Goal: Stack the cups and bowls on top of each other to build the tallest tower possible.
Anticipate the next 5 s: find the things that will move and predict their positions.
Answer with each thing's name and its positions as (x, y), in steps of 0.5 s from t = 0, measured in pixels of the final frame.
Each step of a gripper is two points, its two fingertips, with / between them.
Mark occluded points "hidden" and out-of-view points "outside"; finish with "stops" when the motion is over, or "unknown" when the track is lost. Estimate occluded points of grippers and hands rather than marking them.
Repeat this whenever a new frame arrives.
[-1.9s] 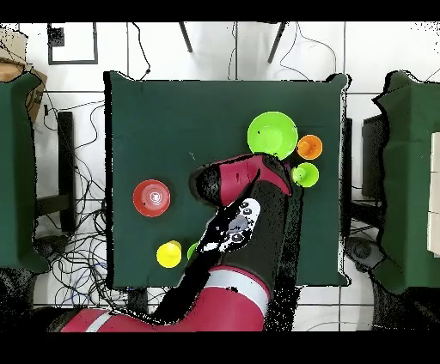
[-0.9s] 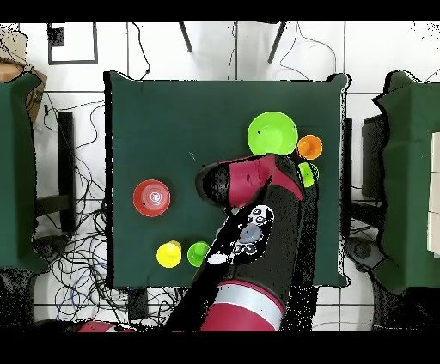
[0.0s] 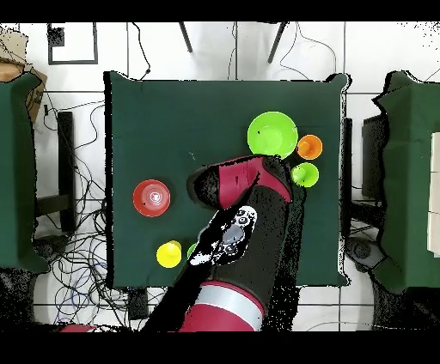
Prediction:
gripper: (272, 205)/(284, 210) (275, 212)/(287, 217) (276, 209)/(286, 215) (279, 207)/(289, 215) (279, 211)/(289, 219) (279, 210)/(288, 217) (278, 205)/(287, 212) (273, 208)/(281, 215) (267, 210)/(276, 217) (261, 210)/(270, 216) (254, 214)/(261, 221)

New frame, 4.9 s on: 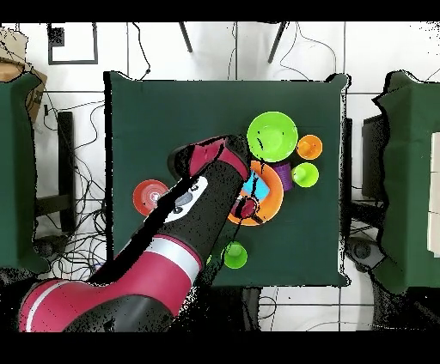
gripper: (256, 213)/(264, 220) (249, 215)/(256, 222) (246, 211)/(253, 218) (245, 198)/(252, 205) (246, 190)/(253, 197) (245, 185)/(253, 192) (241, 184)/(248, 191) (237, 178)/(245, 185) (235, 172)/(243, 178) (236, 170)/(243, 176) (237, 167)/(245, 173)

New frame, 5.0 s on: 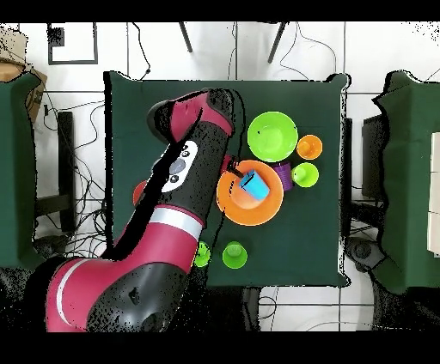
gripper: (237, 167)/(245, 173) (238, 165)/(246, 171) (238, 165)/(246, 171) (237, 163)/(245, 169) (240, 158)/(249, 164) (241, 156)/(250, 163) (242, 155)/(251, 162) (243, 153)/(252, 160) (245, 151)/(254, 157) stops

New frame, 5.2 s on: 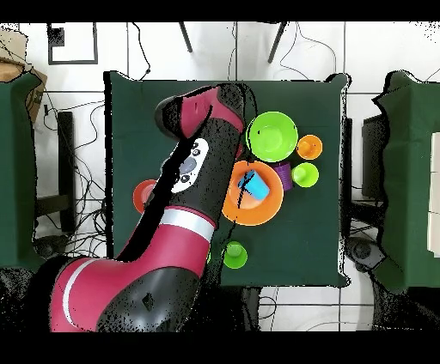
gripper: (247, 151)/(256, 158) (248, 152)/(257, 159) (248, 152)/(257, 159) (250, 153)/(258, 160) (250, 154)/(259, 160) (252, 160)/(260, 166) (254, 174)/(263, 180) (256, 176)/(264, 182) (253, 175)/(262, 181) (251, 176)/(259, 182) (250, 176)/(259, 182)

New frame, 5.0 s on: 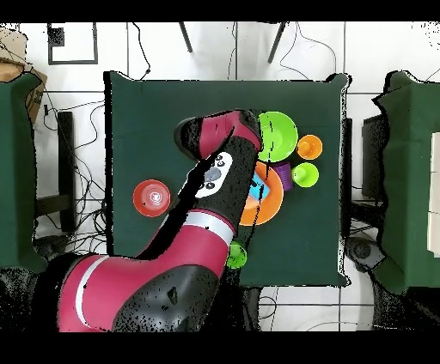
gripper: (250, 176)/(259, 182) (249, 174)/(258, 181) (248, 174)/(257, 181) (247, 174)/(255, 180) (244, 168)/(253, 174) (246, 169)/(255, 175) (248, 170)/(257, 177) (253, 173)/(262, 179) (257, 174)/(266, 180) (258, 175)/(267, 181) (258, 178)/(268, 183)

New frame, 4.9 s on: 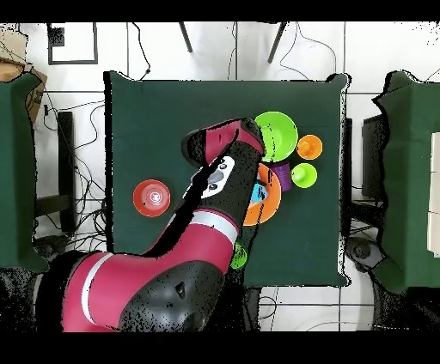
gripper: (258, 176)/(267, 182) (260, 182)/(269, 188) (257, 187)/(266, 193) (256, 188)/(265, 195) (256, 183)/(265, 190) (256, 182)/(265, 189) (257, 183)/(265, 189) (263, 185)/(263, 185) (263, 185)/(263, 185) (263, 186)/(263, 186) (264, 189)/(264, 189)

